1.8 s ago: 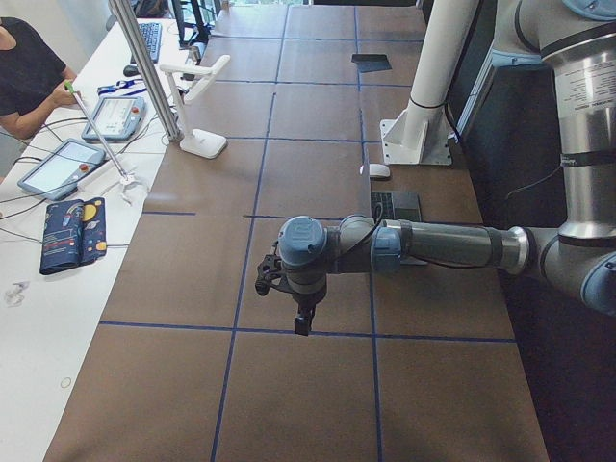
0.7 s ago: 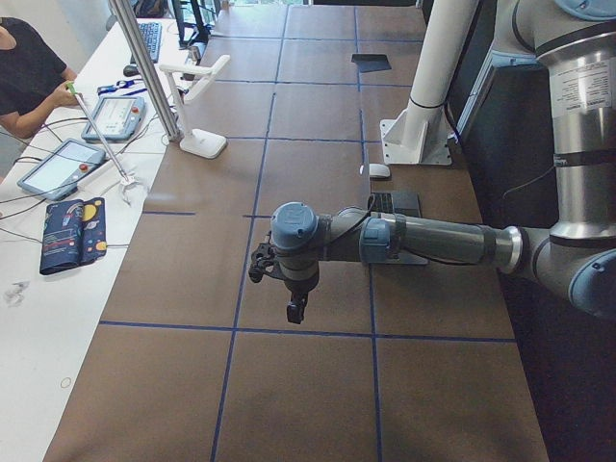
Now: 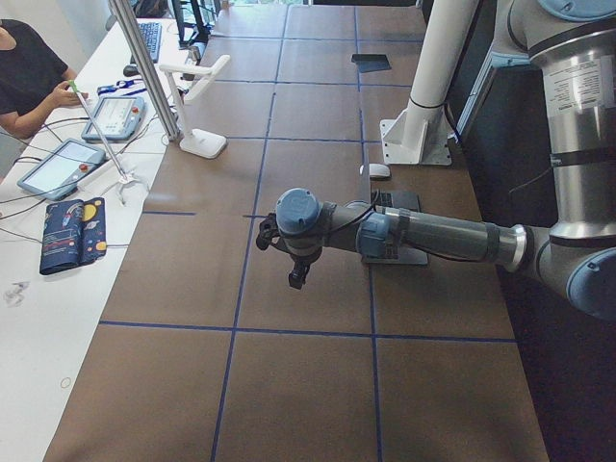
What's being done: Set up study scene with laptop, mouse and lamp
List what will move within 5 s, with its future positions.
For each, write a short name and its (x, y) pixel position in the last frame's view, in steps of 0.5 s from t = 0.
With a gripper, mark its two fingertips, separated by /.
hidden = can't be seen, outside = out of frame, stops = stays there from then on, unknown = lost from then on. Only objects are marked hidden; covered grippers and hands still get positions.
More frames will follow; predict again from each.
grey laptop: (389, 221) (389, 221) (389, 221) (389, 221) (389, 221) (389, 221) (389, 221) (369, 219) (349, 217) (328, 209) (304, 180)
robot's left gripper: (303, 279)/(315, 249) (324, 231)/(328, 202) (351, 203)/(342, 178) (366, 190)/(345, 173) (377, 181)/(350, 171) (380, 186)/(353, 181) (377, 192)/(361, 189) (365, 189)/(364, 188) (345, 183)/(343, 183) (314, 169)/(313, 168) (289, 140)/(287, 140)

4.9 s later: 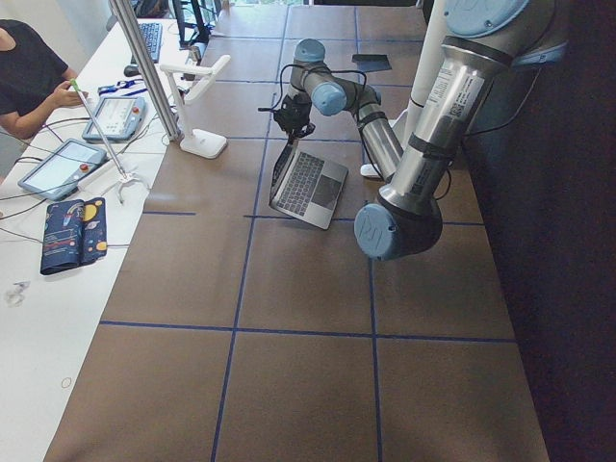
grey laptop: (305, 184) (295, 157) (286, 136) (285, 137) stops
robot's left gripper: (291, 144)/(290, 143) (275, 117)/(274, 117) (270, 99)/(269, 99) (266, 103)/(265, 103) (265, 107)/(264, 106) (260, 109)/(255, 108) (266, 102)/(246, 95) (276, 102)/(254, 94) (293, 102)/(272, 94) (320, 108)/(300, 96) (347, 121)/(332, 105)
robot's right gripper: (324, 4)/outside (325, 7)/(319, 2) (325, 7)/(320, 3) (325, 8)/(320, 3) (325, 7)/(320, 3) (324, 7)/(319, 3) (324, 7)/(319, 4) (321, 8)/(317, 5) (322, 23)/(321, 19) (335, 38)/(336, 33) (347, 46)/(347, 41)

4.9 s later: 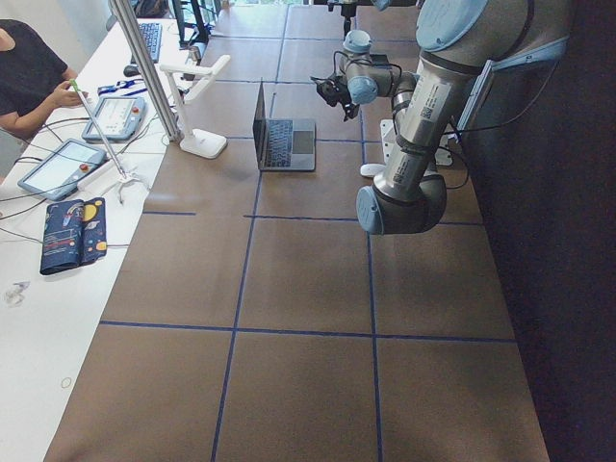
black mouse pad: (372, 63) (372, 63) (372, 63) (372, 63) (372, 63) (372, 63) (352, 71) (325, 83) (298, 95) (293, 98) (291, 100)
robot's left gripper: (344, 120)/(329, 104) (354, 123)/(341, 106) (358, 119)/(345, 102) (357, 116)/(344, 98) (359, 114)/(345, 96) (360, 113)/(346, 95) (361, 124)/(348, 106) (367, 134)/(354, 116) (373, 144)/(365, 127) (373, 151)/(370, 133) (384, 157)/(382, 140)
robot's right gripper: (346, 45)/(346, 39) (355, 52)/(354, 46) (359, 56)/(358, 50) (359, 58)/(359, 53) (360, 58)/(360, 54) (360, 59)/(360, 58) (348, 65)/(348, 65) (319, 75)/(319, 75) (288, 86)/(288, 86) (279, 91)/(279, 91) (274, 86)/(277, 84)

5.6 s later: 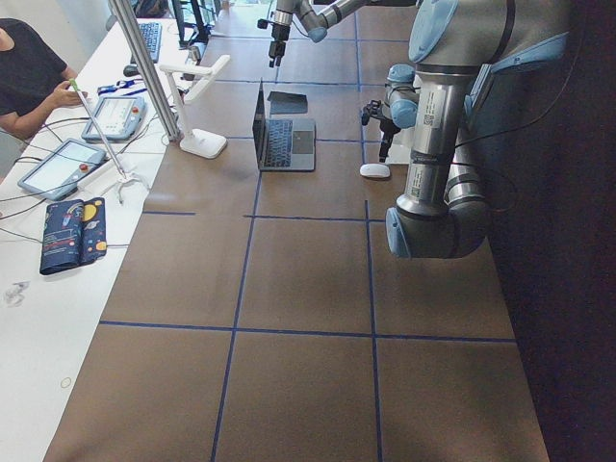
white computer mouse: (375, 170) (375, 170) (375, 170) (375, 170) (375, 170) (372, 166) (361, 154) (337, 129) (319, 115) (305, 107) (293, 100)
robot's left gripper: (382, 161)/(387, 146) (378, 171)/(380, 154) (378, 177)/(377, 161) (377, 182)/(377, 166) (377, 181)/(377, 165) (377, 179)/(377, 167) (362, 161)/(362, 149) (337, 136)/(338, 124) (316, 117)/(317, 107) (301, 106)/(302, 97) (294, 108)/(296, 99)
robot's right gripper: (271, 69)/(277, 68) (271, 68)/(277, 67) (273, 67)/(279, 66) (273, 67)/(279, 65) (273, 66)/(279, 65) (274, 67)/(280, 65) (275, 66)/(281, 65) (277, 62)/(283, 60) stops

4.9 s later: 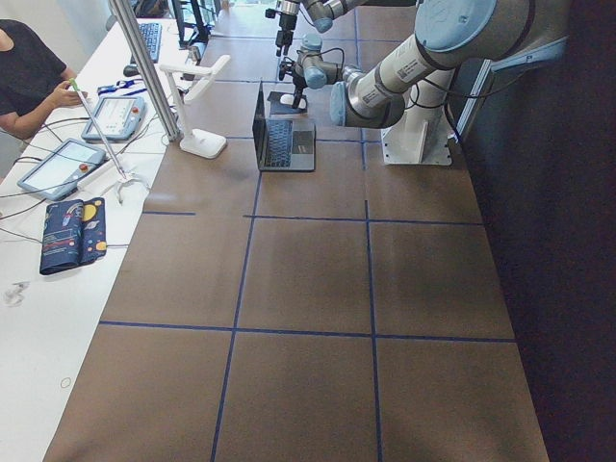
robot's left gripper: (295, 108)/(296, 99) (293, 107)/(294, 97) (291, 101)/(293, 87) (295, 86)/(297, 71) (301, 86)/(303, 69) (296, 112)/(299, 94) (275, 154)/(284, 136) (255, 217)/(270, 196) (241, 283)/(261, 256) (263, 327)/(278, 295) (284, 337)/(294, 302)
robot's right gripper: (278, 58)/(285, 57) (279, 58)/(285, 56) (279, 58)/(286, 56) (278, 57)/(285, 55) (276, 49)/(282, 48) (274, 33)/(279, 32) (276, 19)/(280, 16) (286, 9)/(285, 2) (296, 8)/(293, 1) (299, 7)/(297, 1) (302, 8)/(299, 1)

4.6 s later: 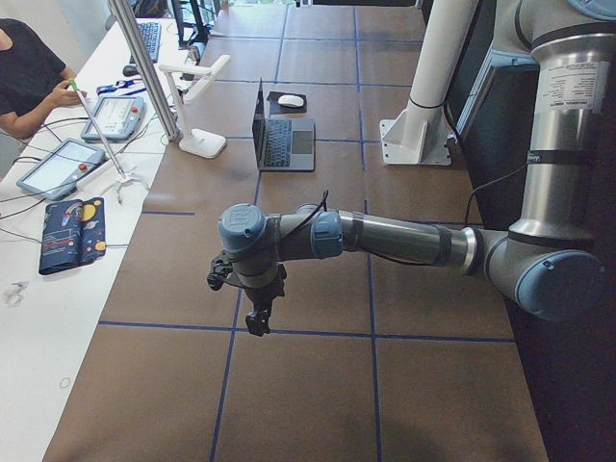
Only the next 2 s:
robot's left gripper: (267, 330)/(281, 297) (288, 339)/(298, 304) (299, 343)/(307, 308) (300, 340)/(308, 305) (295, 336)/(305, 301)

